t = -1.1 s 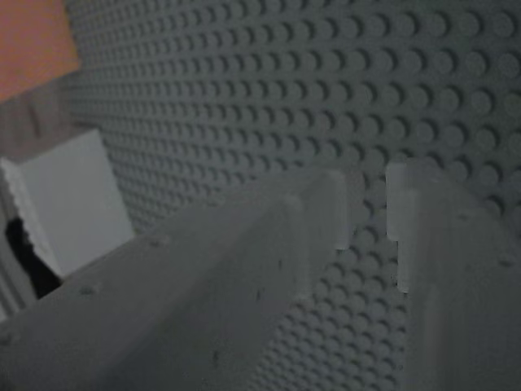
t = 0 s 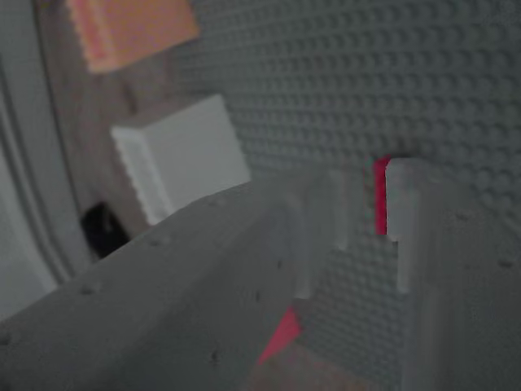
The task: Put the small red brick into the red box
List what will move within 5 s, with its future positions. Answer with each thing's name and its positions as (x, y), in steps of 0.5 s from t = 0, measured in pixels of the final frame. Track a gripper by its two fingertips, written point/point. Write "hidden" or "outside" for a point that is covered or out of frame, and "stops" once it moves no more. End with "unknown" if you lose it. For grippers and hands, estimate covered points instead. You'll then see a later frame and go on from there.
small red brick: (396, 196) (349, 187) (322, 185) (326, 192) (327, 194) (327, 195) (327, 195) hidden hidden hidden hidden
white robot gripper: (361, 204)/(388, 200) (277, 198)/(388, 201) (238, 195)/(388, 201) (264, 199)/(389, 201) (270, 199)/(389, 201) (271, 199)/(390, 201) (261, 197)/(389, 201) (236, 192)/(387, 201) (299, 198)/(387, 202) (361, 204)/(388, 202) (361, 204)/(388, 202)

